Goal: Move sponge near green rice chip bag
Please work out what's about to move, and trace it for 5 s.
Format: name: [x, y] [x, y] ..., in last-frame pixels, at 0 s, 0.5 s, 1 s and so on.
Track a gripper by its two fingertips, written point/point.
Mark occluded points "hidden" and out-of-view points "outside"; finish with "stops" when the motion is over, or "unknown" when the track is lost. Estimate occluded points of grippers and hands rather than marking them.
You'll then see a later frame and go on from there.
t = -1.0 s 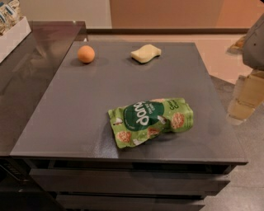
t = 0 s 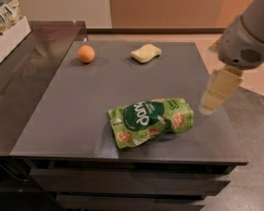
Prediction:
robot gripper: [205, 111]/[211, 49] [172, 94]/[188, 47] [155, 83]/[176, 45] [145, 75]/[169, 44] [140, 70]/[165, 43] [138, 64]/[163, 41] [137, 63]/[162, 40] [137, 63]/[161, 41] [137, 65]/[160, 42] [136, 63]/[158, 42] [136, 62]/[156, 42]

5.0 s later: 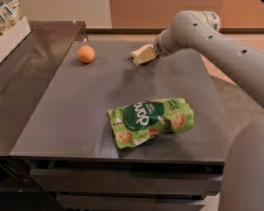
yellow sponge: [146, 54] [146, 54] [146, 54] [149, 50] [150, 48] [150, 46] [151, 47] [156, 51] [159, 58] [159, 70] [159, 80]
robot gripper: [136, 62]/[156, 42] [137, 62]/[155, 42] [139, 61]/[153, 44] [146, 56]/[152, 46] [147, 54]/[152, 45] [149, 53]/[153, 43] [151, 54]/[155, 43] [157, 57]/[160, 46] [162, 64]/[165, 53] [162, 76]/[165, 64] [162, 86]/[165, 74]

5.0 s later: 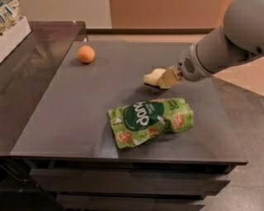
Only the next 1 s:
yellow sponge: [159, 80] [157, 83] [154, 93]
robot gripper: [162, 86]/[165, 74] [156, 86]/[165, 72] [144, 89]/[170, 68]

